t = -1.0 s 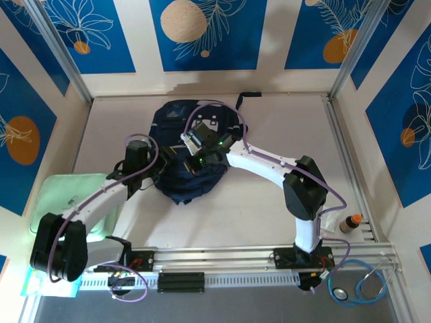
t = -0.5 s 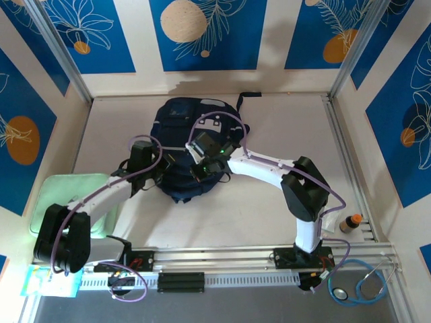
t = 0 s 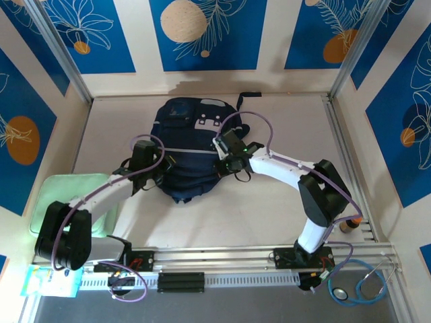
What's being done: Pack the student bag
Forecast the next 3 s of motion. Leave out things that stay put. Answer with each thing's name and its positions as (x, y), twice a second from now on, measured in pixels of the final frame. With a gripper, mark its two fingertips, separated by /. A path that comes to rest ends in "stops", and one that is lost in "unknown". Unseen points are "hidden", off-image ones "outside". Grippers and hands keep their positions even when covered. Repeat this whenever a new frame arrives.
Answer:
navy blue backpack: (195, 144) (195, 145) (209, 149) stops
robot's left gripper: (171, 162)/(171, 162) (170, 162)/(170, 162) (186, 168)/(187, 168) (149, 145)/(174, 141) (116, 163)/(141, 159) (124, 158)/(149, 159) (127, 155)/(150, 157)
robot's right gripper: (221, 168)/(221, 168) (225, 156)/(225, 156) (241, 163)/(241, 163) (258, 130)/(283, 133) (291, 141)/(315, 151) (285, 152)/(308, 158) (280, 148)/(303, 151)

